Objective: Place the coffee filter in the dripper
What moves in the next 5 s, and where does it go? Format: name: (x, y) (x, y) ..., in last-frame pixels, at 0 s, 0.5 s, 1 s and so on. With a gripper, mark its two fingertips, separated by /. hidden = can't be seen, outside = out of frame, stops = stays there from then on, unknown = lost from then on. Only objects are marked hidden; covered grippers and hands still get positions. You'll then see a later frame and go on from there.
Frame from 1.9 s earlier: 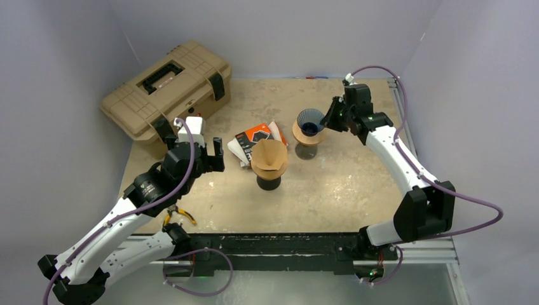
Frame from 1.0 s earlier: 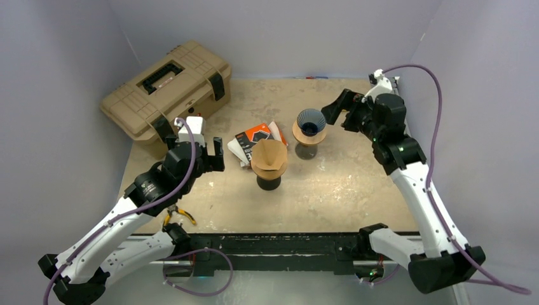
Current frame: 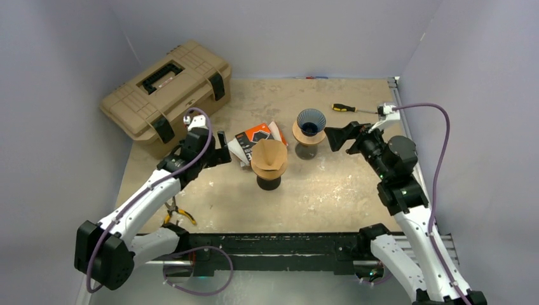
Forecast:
white paper coffee filter: (238, 151) (238, 151) (238, 151) (238, 150) (234, 145) (230, 136) (231, 129) (240, 133) (249, 139) (267, 138) (278, 159)
robot's left gripper: (204, 158)/(229, 153) (224, 164)/(239, 156) (234, 155)/(241, 150) (236, 149)/(237, 149) (230, 145)/(231, 145) (219, 129)/(220, 129) (216, 115)/(217, 116) (230, 137)/(230, 138) (234, 157)/(234, 157) (257, 136)/(257, 137) (274, 160)/(274, 161)
robot's right gripper: (326, 127)/(348, 125) (323, 132)/(345, 129) (321, 134)/(342, 131) (319, 135)/(340, 132) (319, 135)/(340, 132) (318, 137)/(338, 134) (317, 136)/(337, 131) (306, 140)/(320, 128) (302, 148)/(308, 130) (299, 132)/(308, 119) (302, 137)/(308, 124)

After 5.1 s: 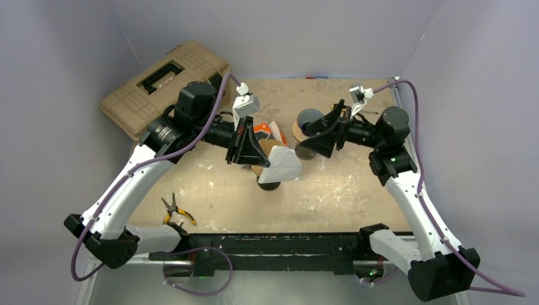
white paper coffee filter: (280, 165) (280, 168) (284, 168) (288, 168) (287, 163) (292, 141) (309, 124) (316, 119) stops
robot's left gripper: (270, 163)/(270, 164) (271, 166)/(271, 167) (272, 166)/(272, 167) (275, 162)/(275, 163) (276, 156)/(276, 161) (265, 136)/(277, 154) (247, 123)/(269, 136) (272, 121)/(295, 130) (304, 117)/(327, 124) (304, 115)/(319, 118) (304, 117)/(311, 118)
robot's right gripper: (302, 141)/(307, 126) (305, 157)/(304, 138) (300, 160)/(298, 141) (296, 173)/(292, 154) (291, 161)/(291, 161) (296, 142)/(296, 142) (316, 120)/(316, 120) (324, 119)/(324, 119) stops

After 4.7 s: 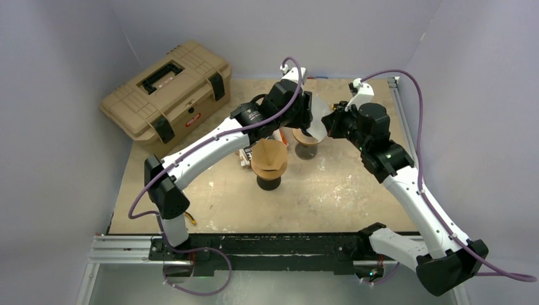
robot's left gripper: (299, 116)/(312, 118) (308, 118)/(309, 118) (310, 115)/(311, 115) (302, 113)/(303, 113) (300, 116)/(301, 116) (304, 115)/(304, 116) (303, 117)/(309, 118) (293, 112)/(312, 114) (291, 109)/(305, 111) (292, 116)/(303, 117) (291, 117)/(303, 118)
robot's right gripper: (323, 118)/(323, 118) (319, 117)/(321, 117) (310, 113)/(324, 113) (315, 113)/(331, 114) (313, 114)/(331, 115) (309, 115)/(328, 116) (317, 115)/(336, 117) (314, 117)/(332, 119) (313, 118)/(325, 119) (313, 120)/(319, 120) (311, 123)/(318, 124)

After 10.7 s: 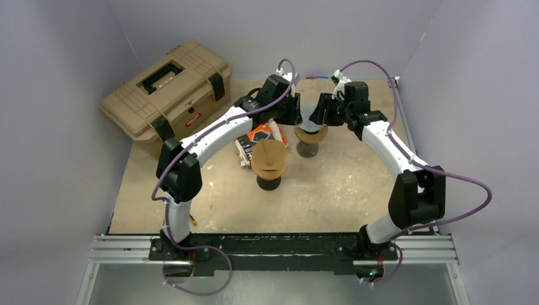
robot's left gripper: (295, 120)/(301, 121) (294, 120)/(303, 121) (293, 120)/(306, 122) (289, 118)/(308, 120) (283, 110)/(299, 111) (285, 115)/(299, 116) (286, 119)/(299, 119) (286, 117)/(301, 117) (283, 111)/(301, 112) (242, 102)/(266, 100) (190, 123)/(217, 117)
robot's right gripper: (311, 118)/(322, 118) (314, 119)/(318, 119) (311, 119)/(324, 120) (316, 112)/(334, 113) (324, 109)/(340, 111) (324, 117)/(337, 120) (326, 120)/(338, 123) (327, 117)/(341, 120) (328, 115)/(344, 117) (336, 112)/(355, 114) (343, 121)/(364, 123)

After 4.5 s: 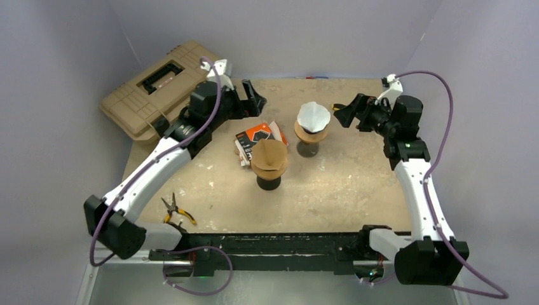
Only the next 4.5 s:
robot's left gripper: (241, 102)/(265, 100) (189, 124)/(216, 117) (190, 140)/(217, 133) (181, 146)/(205, 136) (167, 146)/(190, 134) (169, 155)/(193, 147) (172, 155)/(197, 150) (172, 146)/(196, 141) stops
robot's right gripper: (336, 112)/(356, 114) (343, 121)/(365, 124) (353, 129)/(376, 134) (359, 130)/(381, 138) (361, 135)/(383, 143) (354, 137)/(377, 141) (347, 131)/(371, 132) stops

